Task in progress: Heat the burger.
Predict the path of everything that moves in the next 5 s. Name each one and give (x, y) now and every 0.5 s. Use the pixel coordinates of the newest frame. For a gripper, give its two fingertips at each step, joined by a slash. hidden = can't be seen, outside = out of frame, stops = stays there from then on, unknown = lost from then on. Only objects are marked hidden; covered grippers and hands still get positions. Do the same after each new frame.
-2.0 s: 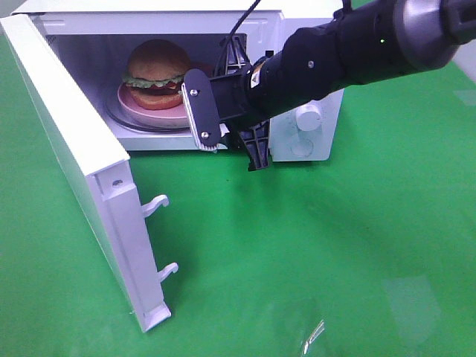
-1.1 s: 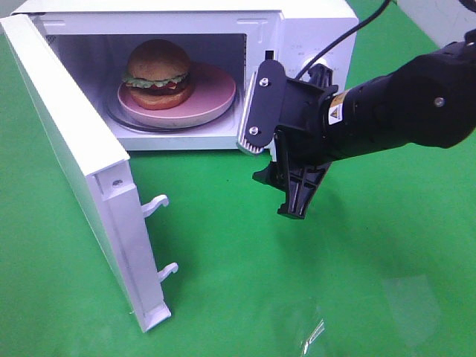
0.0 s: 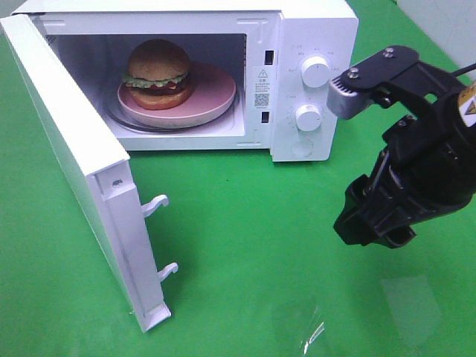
right gripper: (335, 228)/(350, 191) (405, 184)/(434, 141) outside outside outside outside outside outside outside outside outside

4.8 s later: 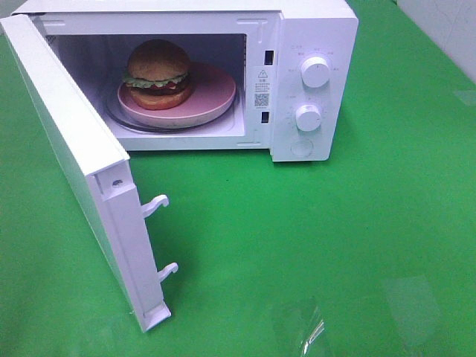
white microwave door: (83, 160) (83, 160) (83, 160) (83, 160) (83, 160) (87, 158) (106, 147) (138, 125) (148, 108) (150, 100) (151, 93)
left gripper: outside outside outside outside outside (22, 118)/(26, 127) (73, 113)/(76, 121) (126, 102)/(129, 111) (171, 83)/(174, 90) (199, 68)/(203, 74) (228, 54)/(232, 59)

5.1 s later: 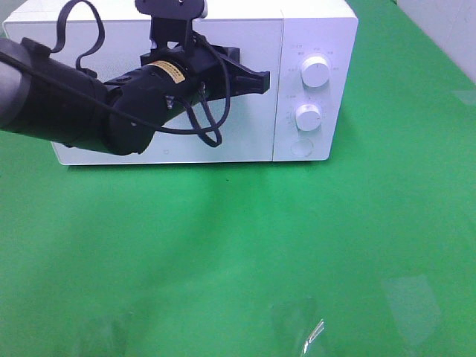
left gripper: (234, 51)/(238, 56) (245, 72)/(250, 77) (257, 103)/(263, 107) (166, 97)/(172, 102) (75, 92)/(82, 97) (21, 89)/(28, 94) outside outside outside outside outside

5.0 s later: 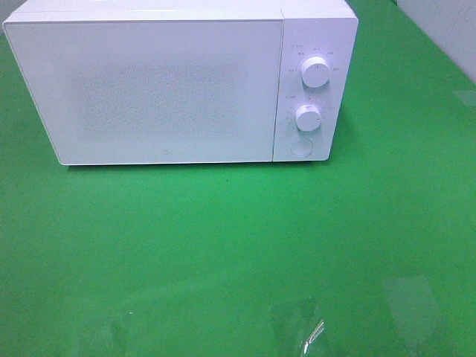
right gripper: outside outside outside outside outside (471, 73)/(475, 76) (452, 87)/(475, 91) (406, 100)/(444, 103) (354, 113)/(405, 113) (314, 114)/(370, 114) (293, 112)/(348, 112)

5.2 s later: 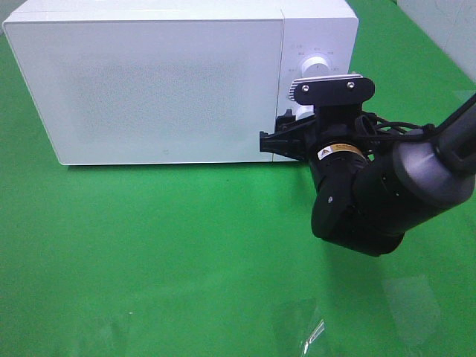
right gripper: (287, 113)/(342, 113) (282, 112)/(335, 112) (277, 120)/(329, 120) (281, 114)/(328, 114) (294, 112)/(320, 115) (296, 110)/(319, 120) (301, 108)/(313, 125) (306, 106)/(308, 129) (307, 106)/(306, 129) (307, 106)/(306, 129) (303, 103)/(303, 135)

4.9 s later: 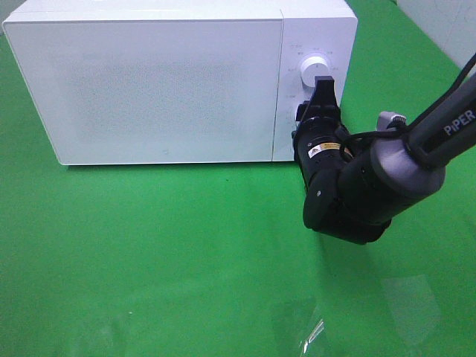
right gripper: (306, 105)/(305, 131) (293, 95)/(296, 152) (284, 117)/(308, 161) (274, 134)/(299, 109) (311, 165)/(333, 136) (374, 216)/(405, 177) (472, 210)/(475, 207) outside outside outside outside

